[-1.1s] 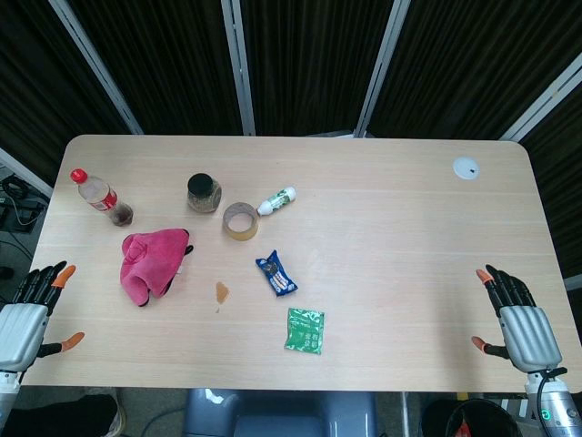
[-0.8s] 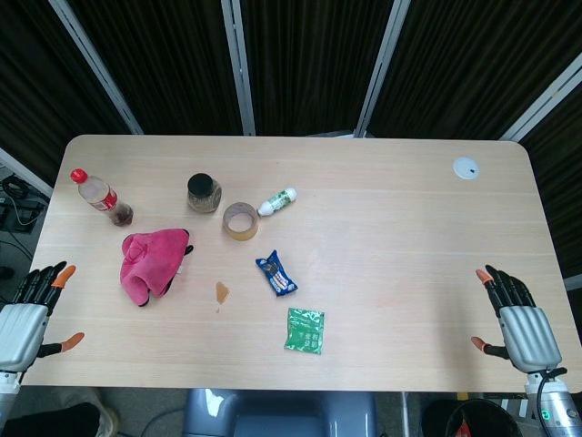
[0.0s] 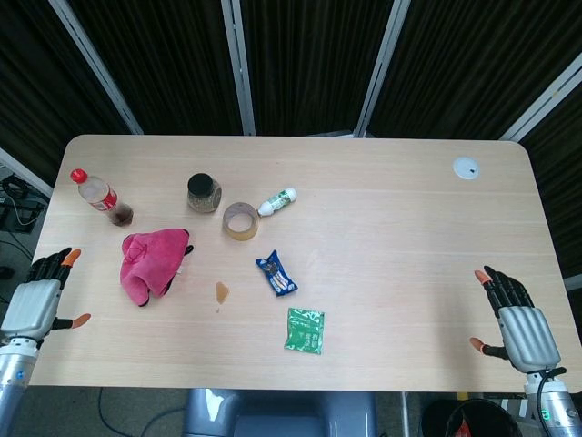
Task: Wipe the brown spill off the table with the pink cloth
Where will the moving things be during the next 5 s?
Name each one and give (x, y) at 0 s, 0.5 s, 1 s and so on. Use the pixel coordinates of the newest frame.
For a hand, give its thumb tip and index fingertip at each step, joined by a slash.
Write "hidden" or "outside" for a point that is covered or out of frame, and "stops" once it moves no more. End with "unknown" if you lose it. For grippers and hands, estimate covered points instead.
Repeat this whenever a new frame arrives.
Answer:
pink cloth: (153, 262) (153, 262) (153, 262) (155, 262) (163, 261) (185, 263) (220, 290) (246, 302) (223, 281) (176, 268) (192, 267)
left robot hand: (89, 316)/(79, 250) (117, 294)/(113, 234) (131, 281)/(129, 229) (141, 279)/(138, 237) (145, 275)/(146, 249) (175, 274)/(176, 257) (216, 306)/(218, 290) (239, 318)/(243, 302) (201, 289)/(204, 271) (147, 272)/(148, 256) (177, 276)/(177, 260)

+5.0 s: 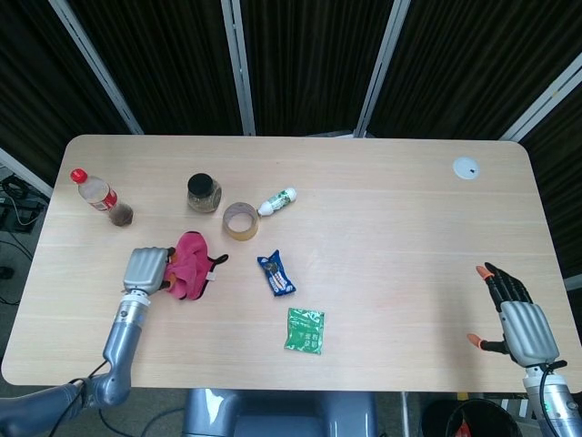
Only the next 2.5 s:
pink cloth: (189, 267) (233, 271) (226, 265) (169, 252) (151, 272) (149, 272)
left robot hand: (174, 276)/(174, 259) (229, 285)/(230, 269) (212, 268)/(213, 251) (152, 258)/(153, 232) (126, 283)/(128, 223) (101, 294)/(93, 230)

